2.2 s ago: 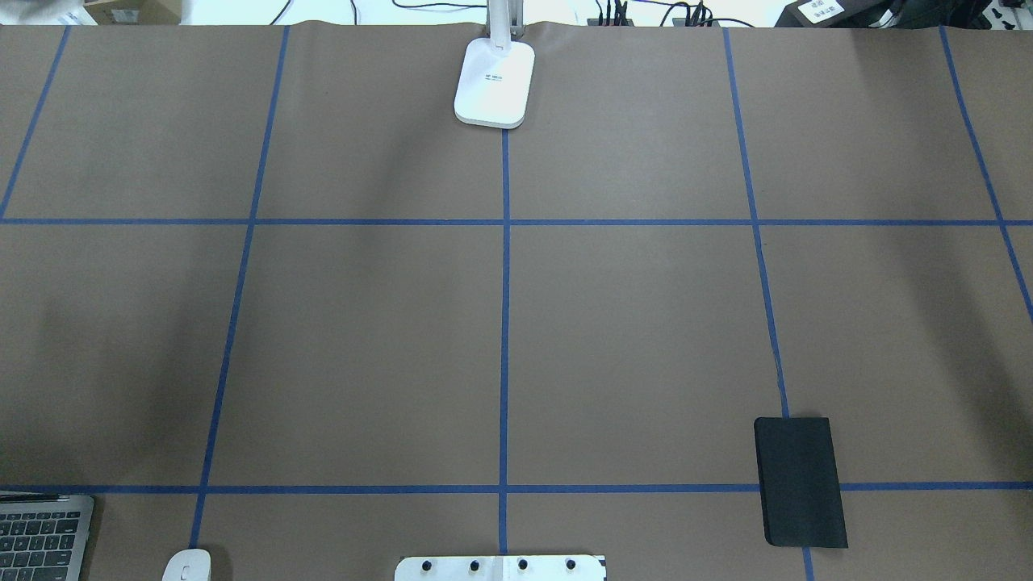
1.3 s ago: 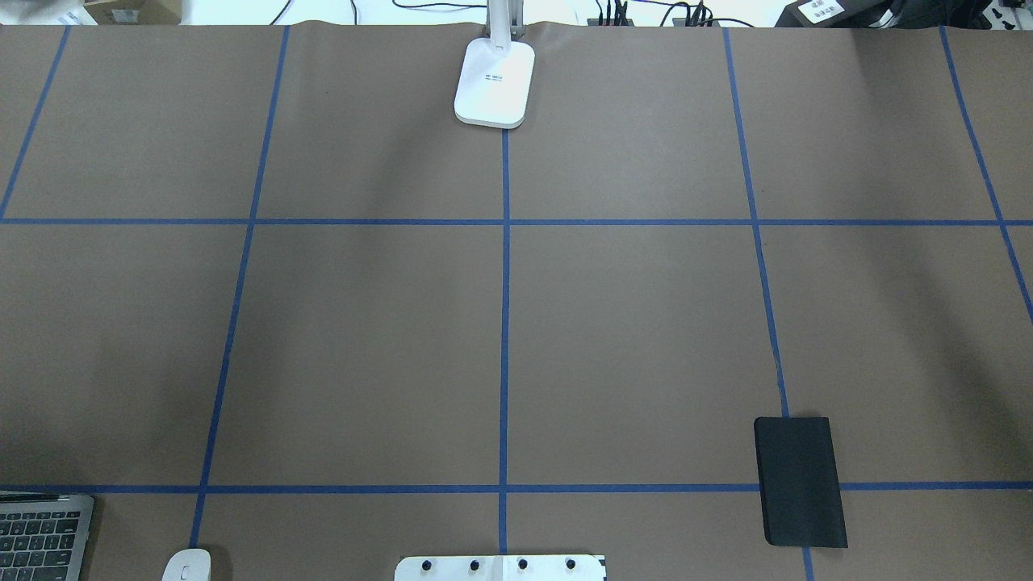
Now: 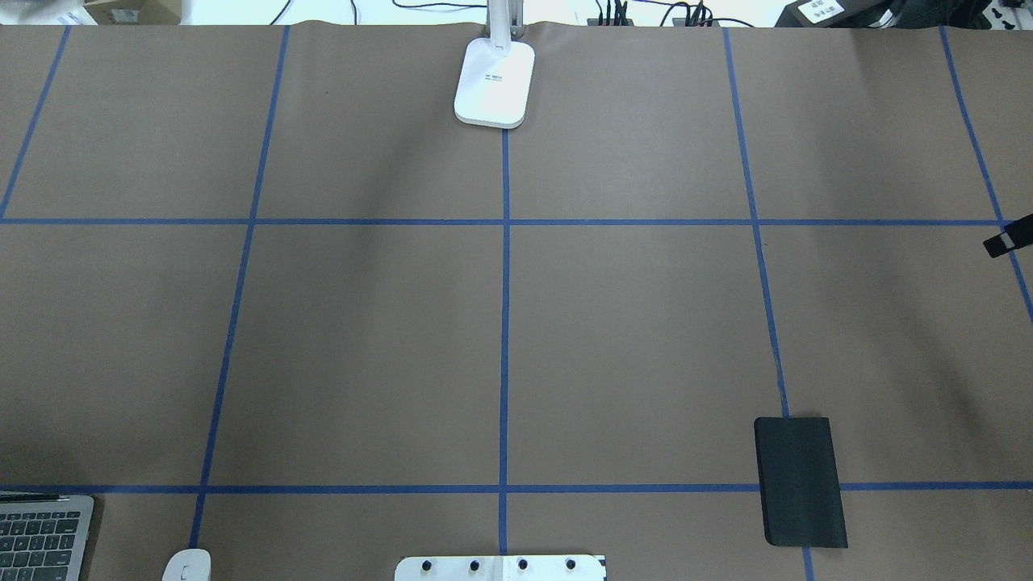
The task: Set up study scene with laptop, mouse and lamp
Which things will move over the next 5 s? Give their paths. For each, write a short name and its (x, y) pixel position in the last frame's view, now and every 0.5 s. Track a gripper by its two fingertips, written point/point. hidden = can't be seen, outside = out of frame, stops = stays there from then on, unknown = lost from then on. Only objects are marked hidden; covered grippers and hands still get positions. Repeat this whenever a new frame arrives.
grey open laptop: (23, 539) (23, 539) (23, 539) (23, 539) (23, 539) (23, 539) (23, 538) (23, 533) (23, 527) (24, 519) (28, 507)

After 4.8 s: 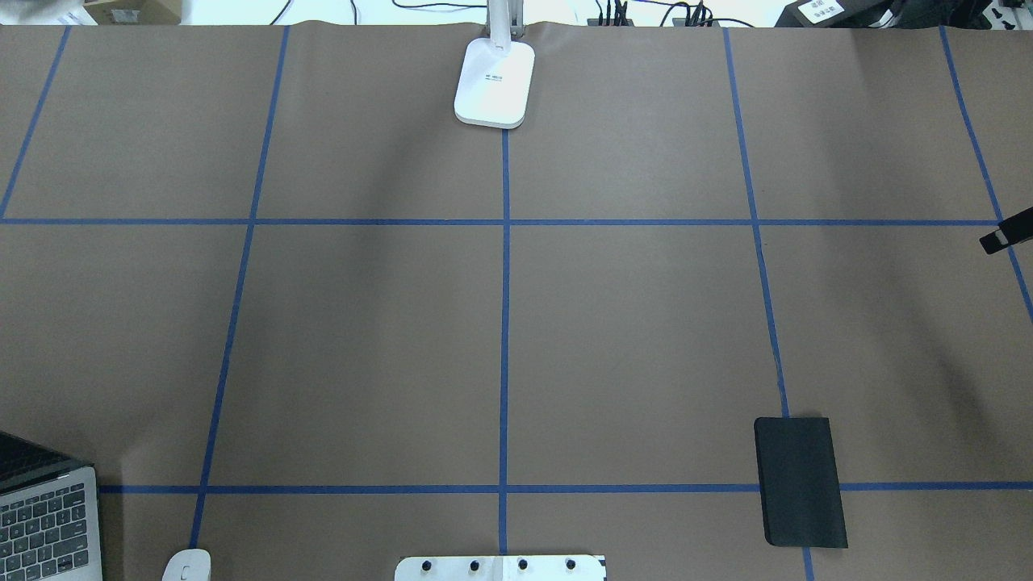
grey open laptop: (26, 513) (34, 492) (46, 455) (80, 373) (140, 278) (195, 236) (267, 265) (313, 270) (322, 249) (317, 235) (313, 224)
robot's left gripper: outside outside outside outside (81, 171)/(80, 174) (158, 129)/(157, 133) (254, 160)/(254, 164) (315, 166)/(315, 170) (330, 148)/(329, 151) (332, 136)/(332, 139) (336, 131)/(336, 135)

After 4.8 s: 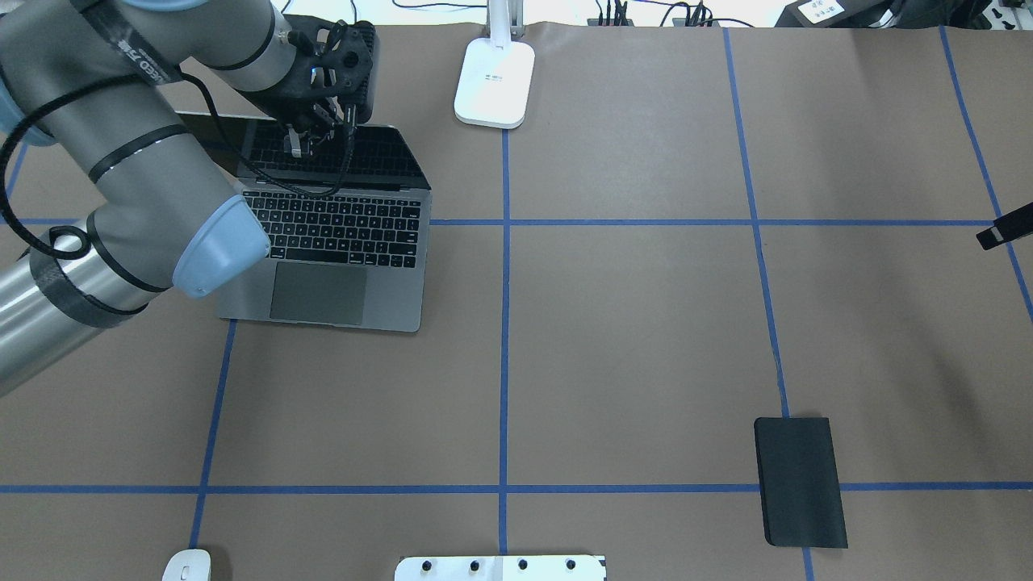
robot's left gripper: (335, 130)/(335, 133) (337, 133)/(337, 137) (335, 135)/(334, 140) (331, 107)/(331, 143) (276, 110)/(280, 176) (145, 207)/(181, 265) (71, 295)/(136, 314) (89, 390)/(157, 376) (105, 445)/(176, 431) (126, 509)/(198, 501) (141, 541)/(213, 538)
robot's right gripper: (985, 241)/outside (985, 241)/outside (984, 240)/outside (982, 235)/outside (959, 237)/(1012, 218) (898, 295)/(944, 275) (854, 336)/(908, 323) (807, 380)/(870, 371) (788, 385)/(849, 372) (795, 392)/(854, 377) (819, 439)/(878, 423)

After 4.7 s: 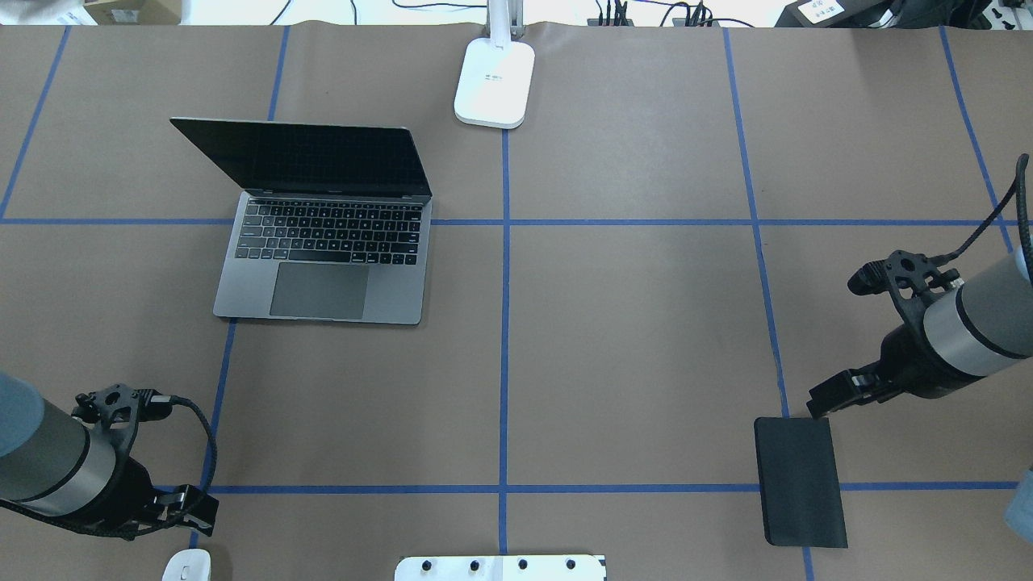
black mouse pad: (801, 483) (801, 483) (801, 483) (801, 483) (801, 483) (801, 483) (799, 476) (794, 457) (761, 367) (710, 254) (650, 170)
robot's right gripper: (812, 410)/(872, 395) (820, 454)/(879, 438) (809, 474)/(861, 454) (805, 500)/(855, 478) (811, 505)/(855, 486) (823, 504)/(844, 495) (829, 497)/(835, 494) (827, 472)/(828, 472) (789, 393)/(791, 392) (736, 272)/(737, 272) (664, 172)/(665, 172)

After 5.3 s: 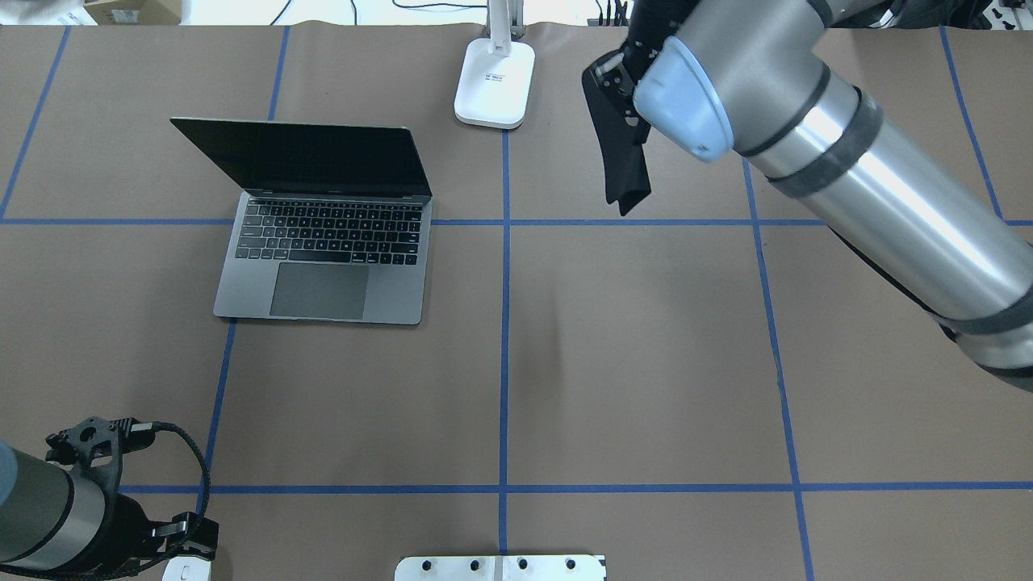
black mouse pad: (618, 134) (583, 212) (548, 291) (533, 324) stops
robot's left gripper: (138, 565)/(209, 550) (140, 570)/(209, 557) (138, 577)/(207, 565) (119, 579)/(187, 576) outside outside outside outside outside outside outside
robot's right gripper: (634, 140)/(635, 139) (612, 120)/(615, 120) (595, 121)/(640, 115) (609, 132)/(685, 117) (633, 147)/(706, 128) (643, 148)/(715, 128) stops

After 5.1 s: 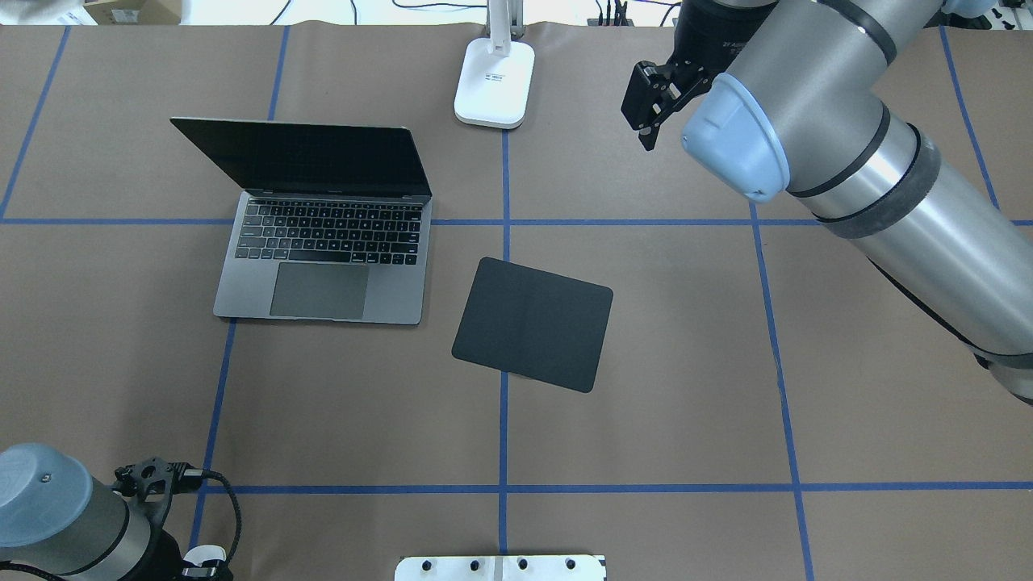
white computer mouse: (202, 571) (202, 568) (223, 525) (324, 449) (404, 370) (484, 319) (509, 301) stops
robot's left gripper: outside outside (191, 539)/(236, 533) (299, 456)/(342, 451) (382, 373)/(424, 368) (465, 321)/(506, 316) (490, 298)/(529, 294) (491, 294)/(530, 289) (487, 293)/(538, 287) (419, 287)/(483, 284) (298, 254)/(365, 259)
robot's right gripper: (648, 145)/(719, 120) (648, 144)/(719, 120) (664, 150)/(735, 125) (706, 149)/(779, 126) (728, 147)/(802, 126) (748, 141)/(822, 124) (762, 137)/(837, 123) (768, 137)/(843, 123) (777, 129)/(853, 114) (795, 114)/(869, 101) (848, 115)/(923, 107)

